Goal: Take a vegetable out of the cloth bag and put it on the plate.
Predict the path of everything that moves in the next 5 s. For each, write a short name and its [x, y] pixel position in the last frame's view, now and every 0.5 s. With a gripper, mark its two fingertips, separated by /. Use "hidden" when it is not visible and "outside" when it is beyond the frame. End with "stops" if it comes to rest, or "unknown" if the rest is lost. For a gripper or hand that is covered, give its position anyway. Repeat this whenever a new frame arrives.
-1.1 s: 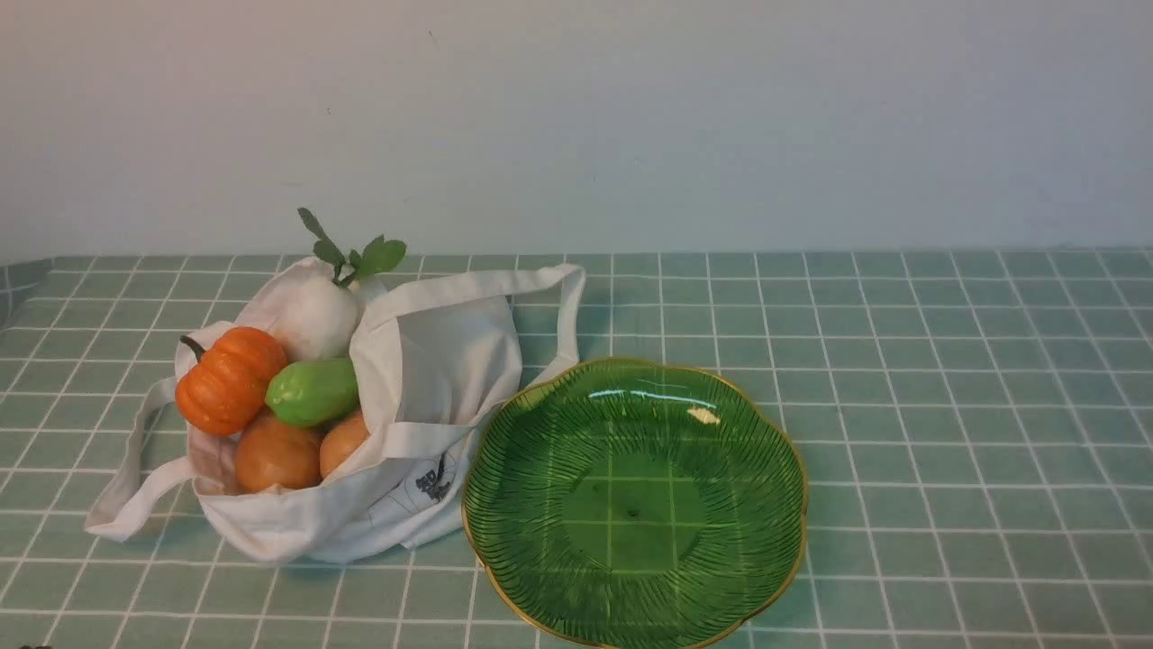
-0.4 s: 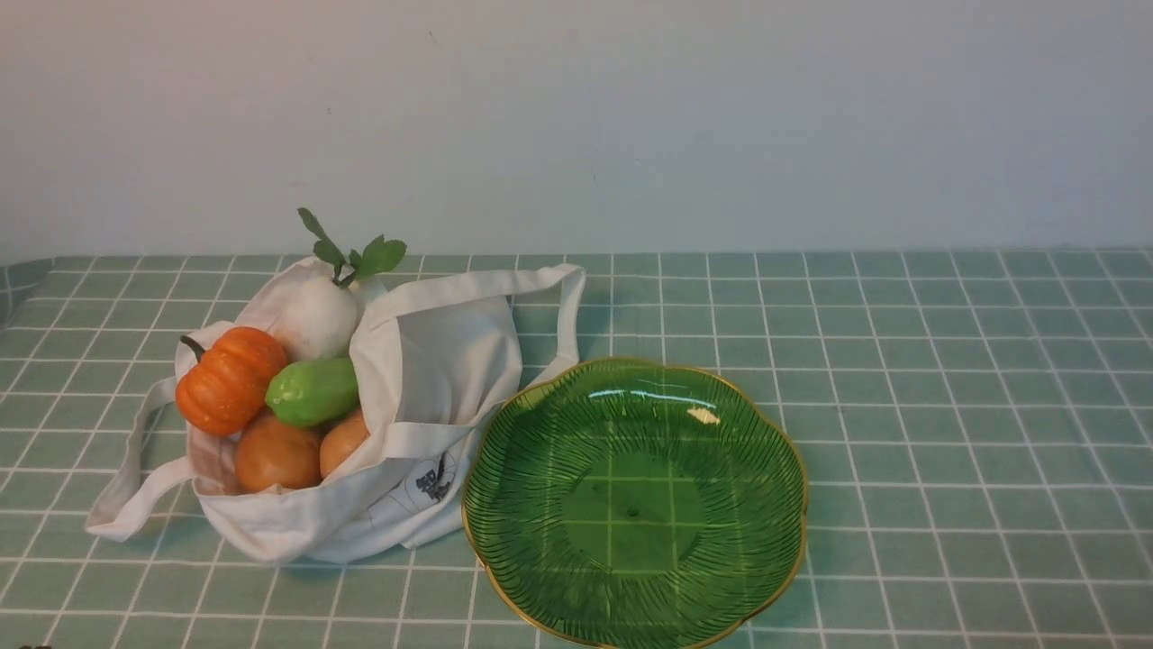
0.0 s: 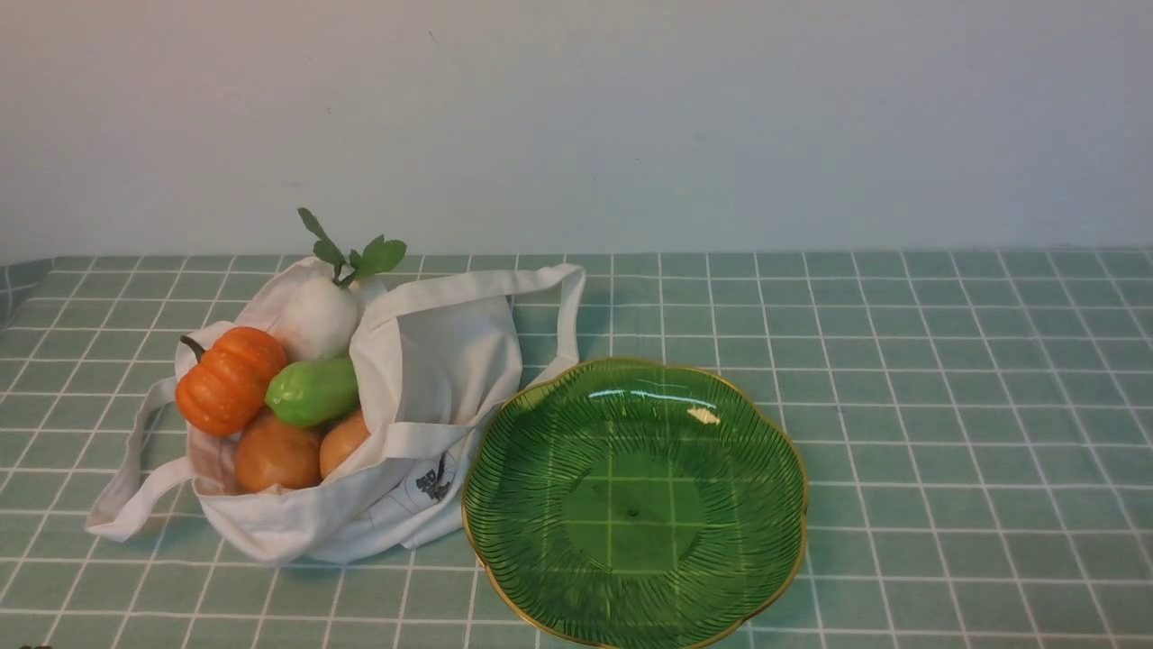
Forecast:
green cucumber: [324, 388] [324, 388] [324, 388] [324, 388] [324, 388] [325, 388] [326, 389] [319, 384] [241, 381] [337, 308] [622, 498]
robot's left gripper: outside outside [135, 647]/[135, 647] [79, 561]/[79, 561] [202, 486]/[202, 486] [252, 347]/[297, 338] [259, 398]/[330, 387] [291, 410]/[335, 401] [178, 398]/[234, 392] [183, 310]/[246, 303] [563, 497]/[612, 513]

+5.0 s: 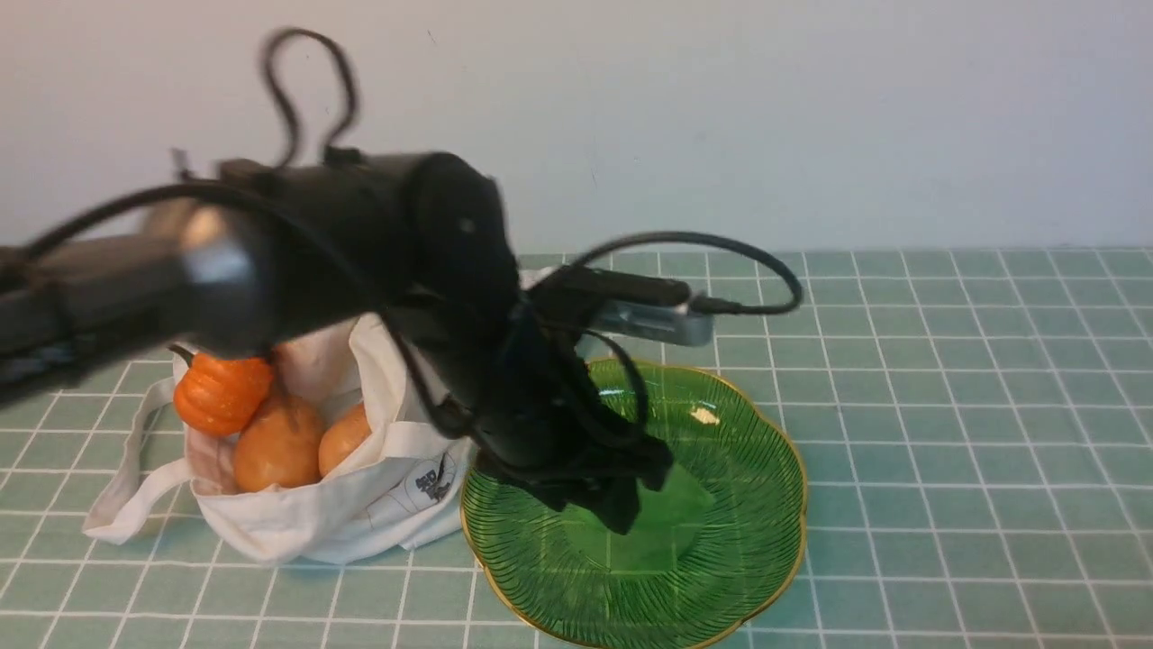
green cucumber: [641, 512] [677, 533] [697, 572] stops
robot's left gripper: [574, 502]/[623, 518] [574, 431]/[659, 467] [470, 299]/[471, 300] [339, 533]/[339, 533] [321, 632]/[321, 632] [193, 590]/[193, 590] outside outside stops

